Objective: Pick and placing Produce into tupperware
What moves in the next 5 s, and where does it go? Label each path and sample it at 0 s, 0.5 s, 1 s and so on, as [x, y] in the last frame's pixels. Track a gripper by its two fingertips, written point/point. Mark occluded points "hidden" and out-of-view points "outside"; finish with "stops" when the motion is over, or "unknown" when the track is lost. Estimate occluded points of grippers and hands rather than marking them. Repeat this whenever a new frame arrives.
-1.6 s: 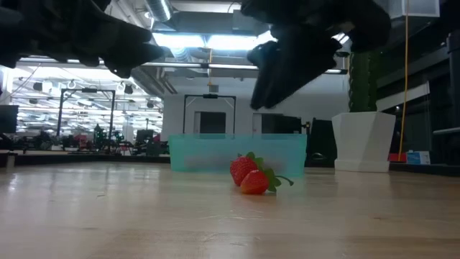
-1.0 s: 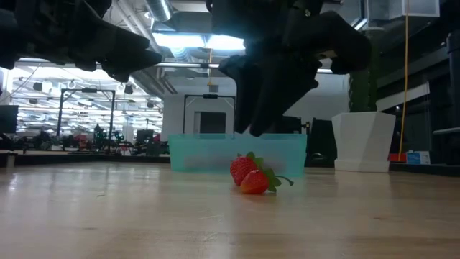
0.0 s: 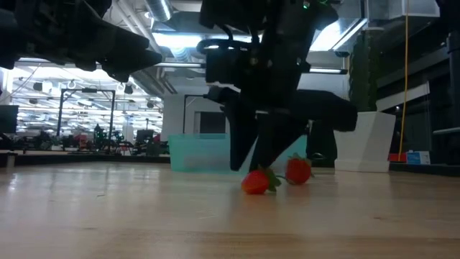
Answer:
small long-stemmed strawberry: [258, 182] [258, 182] [258, 182] [258, 182] [258, 182] [258, 182] [258, 183] [258, 181] [253, 147] [260, 91] [281, 70]
robot's right gripper: [251, 181]/[235, 173] [252, 134]/[239, 131] [266, 125]/[250, 126] [257, 155]/[239, 152] [255, 176]/[238, 170] [262, 189]/[246, 182] [264, 204]/[249, 195] [258, 201]/[248, 195] [255, 172]/[246, 169] [256, 91]/[249, 94] [275, 72]/[271, 76]

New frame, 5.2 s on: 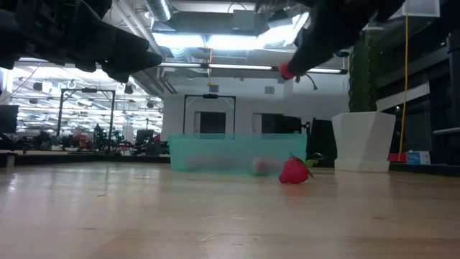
small long-stemmed strawberry: [290, 70] [313, 65] [326, 70] [331, 60] [313, 82] [300, 105] [287, 131] [274, 157] [271, 165] stops
robot's left gripper: [161, 60]/[148, 48] [161, 59]/[149, 47] [164, 61]/[153, 50] [166, 64]/[158, 54] [166, 64]/[157, 54] [169, 67]/[161, 58] [169, 67]/[161, 58] [168, 73]/[160, 65] stops
robot's right gripper: [287, 76]/[283, 80] [310, 68]/[302, 75] [323, 72]/[315, 78] [327, 60]/[319, 67] [308, 81]/[309, 85] [287, 97]/[289, 100] [270, 124]/[271, 126] [272, 148]/[273, 148] [275, 149]/[277, 150] [275, 148]/[277, 150] [271, 144]/[272, 145]

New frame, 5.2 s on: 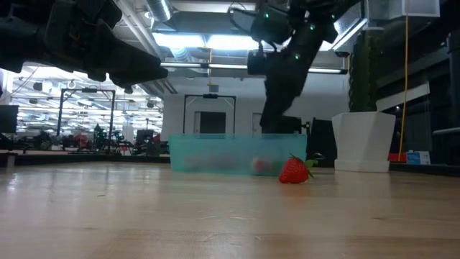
large leafy strawberry: [295, 170] [295, 170] [295, 170] [295, 170] [295, 170] [295, 170] [295, 170] [295, 171] [295, 171] [289, 153] [279, 121]
robot's right gripper: [263, 129]/[264, 131] [282, 108]/[274, 115] [298, 102]/[275, 107] [306, 148]/[279, 141] [310, 172]/[283, 162] [302, 171]/[277, 161] [302, 173]/[278, 163] [304, 189]/[282, 178] [298, 186]/[287, 180] [292, 171]/[283, 166] [281, 135]/[273, 133]

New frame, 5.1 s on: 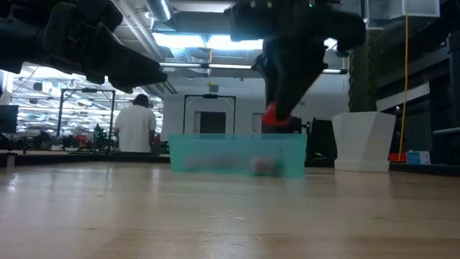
large leafy strawberry: [277, 114] [284, 99] [291, 83] [293, 61] [301, 51] [311, 62] [304, 83] [296, 105] [285, 128] [276, 150] [273, 162]
robot's left gripper: [167, 78]/[159, 69] [167, 78]/[159, 70] [166, 79]/[158, 71] [166, 79]/[158, 71] [166, 80]/[158, 72] [166, 79]/[159, 71] [167, 80]/[161, 72] [167, 80]/[161, 73] [169, 83]/[165, 77] stops
robot's right gripper: [279, 125]/[272, 125] [278, 75]/[273, 77] [289, 93]/[286, 95] [288, 63]/[284, 69] [298, 46]/[293, 53] [305, 63]/[305, 67] [295, 91]/[297, 93] [287, 106]/[289, 108] [278, 124]/[280, 125] [273, 145]/[275, 145] [275, 152]/[277, 152]

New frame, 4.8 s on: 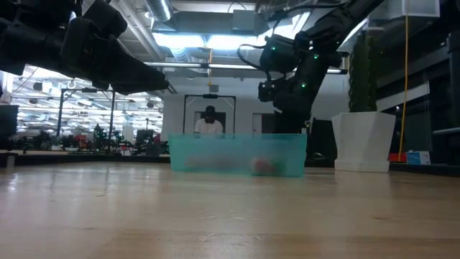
robot's left gripper: [168, 86]/[164, 80] [168, 86]/[164, 80] [170, 77]/[166, 72] [145, 32]/[126, 20] [97, 15]/outside [104, 45]/[80, 33] [105, 50]/[83, 38] [106, 59]/[85, 48] [113, 63]/[97, 55] [127, 76]/[118, 71] [128, 80]/[121, 74]
robot's right gripper: [275, 152]/[277, 152] [275, 152]/[278, 153] [272, 140]/[275, 142] [280, 76]/[280, 83] [347, 13]/[339, 27] outside/[379, 4] [407, 12]/[388, 26] [394, 44]/[377, 54] [377, 57]/[367, 64] [367, 65]/[361, 70] [372, 62]/[363, 69]

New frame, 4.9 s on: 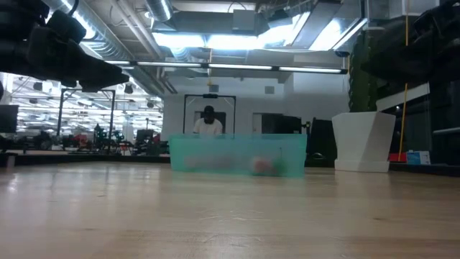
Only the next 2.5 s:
robot's right gripper: [371, 62]/[362, 69] [379, 58]/[367, 67] stops

